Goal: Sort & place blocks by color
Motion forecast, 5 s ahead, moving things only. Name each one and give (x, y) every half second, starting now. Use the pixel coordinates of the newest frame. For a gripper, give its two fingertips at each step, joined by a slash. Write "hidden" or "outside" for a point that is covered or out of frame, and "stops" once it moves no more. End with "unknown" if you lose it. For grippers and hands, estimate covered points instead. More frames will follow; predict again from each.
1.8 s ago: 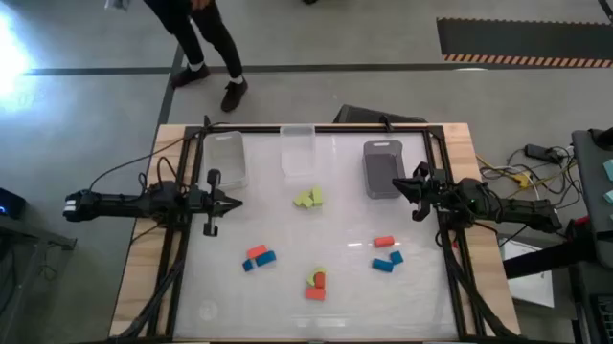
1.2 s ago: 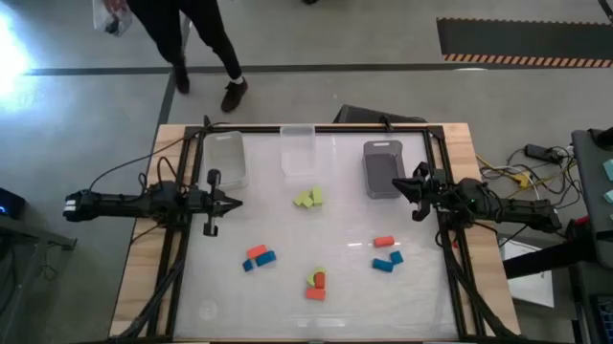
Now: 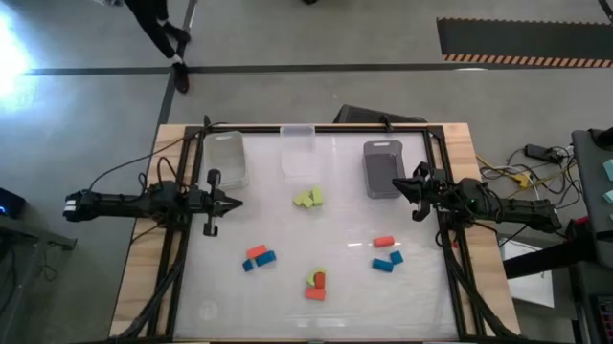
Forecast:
robot's left gripper: (247, 206)/(247, 206) (247, 206)/(247, 206) (247, 206)/(247, 206) (247, 206)/(247, 206) (245, 205)/(245, 205) (239, 185)/(239, 185) (258, 175)/(258, 175) (277, 200)/(277, 200) (271, 253)/(271, 253) (258, 256)/(259, 258) (254, 247)/(257, 258)
robot's right gripper: (388, 184)/(388, 184) (388, 184)/(388, 184) (388, 184)/(388, 184) (389, 184)/(389, 183) (389, 184)/(389, 183) (390, 182)/(390, 181) (402, 170)/(402, 169) stops

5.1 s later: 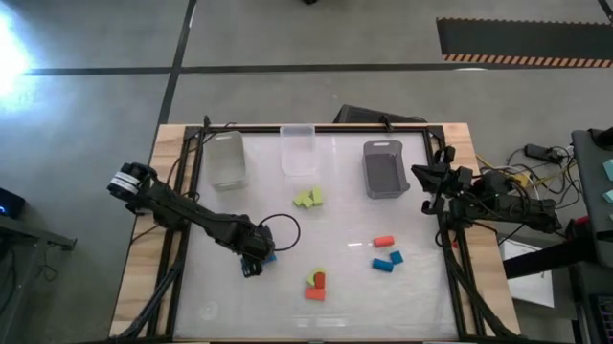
red rectangular block: hidden hidden hidden hidden hidden hidden (298, 175) hidden hidden hidden (300, 149)
robot's left gripper: (251, 245)/(254, 256) (250, 241)/(253, 252) (252, 234)/(256, 246) (256, 235)/(260, 246) (259, 235)/(261, 242) (270, 215)/(273, 221) (296, 169)/(298, 176) (295, 145)/(296, 152) (294, 141)/(295, 148) (296, 137)/(298, 147) (303, 135)/(306, 146)

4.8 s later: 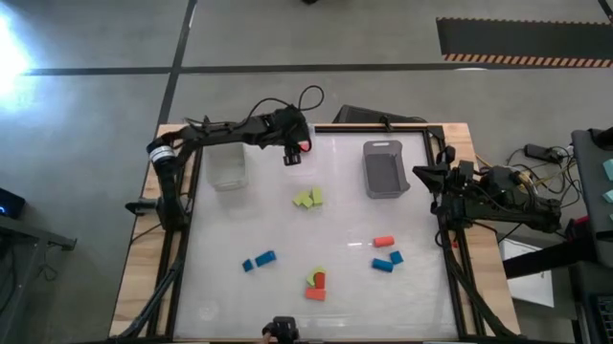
robot's left gripper: (298, 134)/(299, 145) (311, 157)/(313, 169) (308, 196)/(309, 210) (305, 203)/(306, 216) stops
robot's right gripper: (404, 172)/(404, 172) (396, 177)/(396, 177) (381, 187)/(381, 186) (371, 201)/(371, 201) (365, 218)/(365, 218) (382, 245)/(382, 245) (389, 270)/(390, 268) (385, 276)/(386, 264) (378, 275)/(379, 265) (376, 272)/(377, 265) (365, 253)/(366, 246)

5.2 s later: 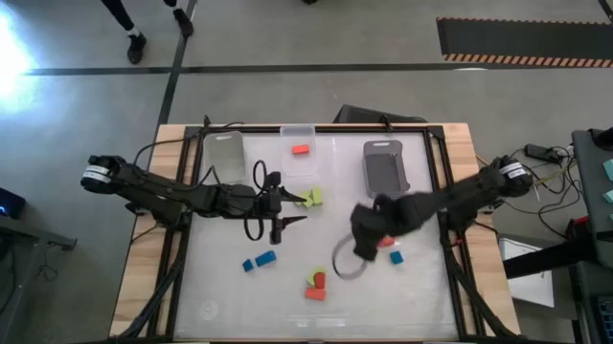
robot's left gripper: (306, 201)/(307, 215) (305, 198)/(306, 212) (305, 198)/(306, 212) (305, 198)/(306, 213) (305, 199)/(305, 213) (297, 211)/(299, 224) (292, 222)/(294, 233) (298, 218)/(301, 229) (308, 203)/(313, 214) (307, 197)/(312, 207) (306, 195)/(312, 205)
robot's right gripper: (362, 230)/(365, 224) (375, 174)/(379, 169) (381, 162)/(385, 158) (379, 168)/(383, 164) (376, 165)/(383, 158) (376, 169)/(381, 163) (355, 192)/(357, 186) (352, 209)/(354, 202) (352, 218)/(353, 212) stops

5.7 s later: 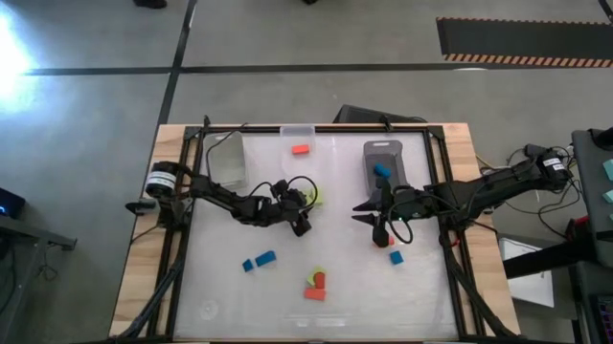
green cube block: (307, 202) (307, 202) (307, 202) (295, 193) (265, 170) hidden hidden hidden hidden hidden (221, 158)
robot's left gripper: (306, 197)/(312, 207) (304, 198)/(310, 207) (306, 200)/(309, 206) (307, 198)/(311, 204) (266, 168)/(271, 174) (223, 150)/(228, 154) (214, 154)/(220, 158) (215, 154)/(223, 160) (229, 157)/(238, 164) (249, 172)/(258, 181) (269, 218)/(273, 229)

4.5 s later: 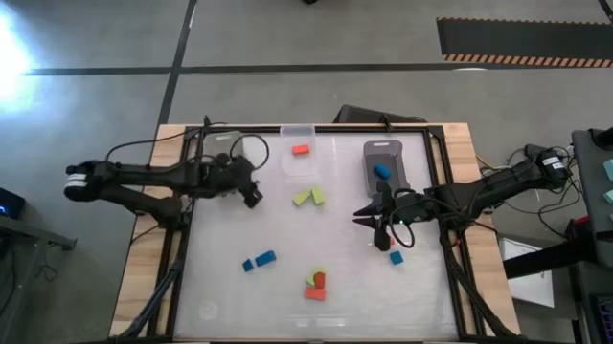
blue rectangular block: (265, 258) (265, 258) (265, 258) (266, 258) (266, 259) (267, 254) (274, 215) (291, 221) (310, 229) (314, 230) (317, 230)
robot's left gripper: (249, 172)/(258, 181) (269, 218)/(273, 229) (266, 251)/(269, 263) (265, 251)/(269, 263) (266, 252)/(269, 263) (268, 252)/(270, 259) (274, 209)/(277, 219) (292, 216)/(294, 226) (311, 225)/(313, 235) (317, 227)/(318, 237) (317, 226)/(319, 236)
robot's right gripper: (354, 220)/(354, 216) (353, 221)/(353, 217) (351, 220)/(351, 216) (351, 221)/(351, 216) (351, 221)/(351, 216) (351, 221)/(351, 217) (350, 221)/(350, 218) (340, 223)/(339, 213) (322, 237)/(319, 220) (314, 238)/(312, 221) (314, 235)/(312, 224)

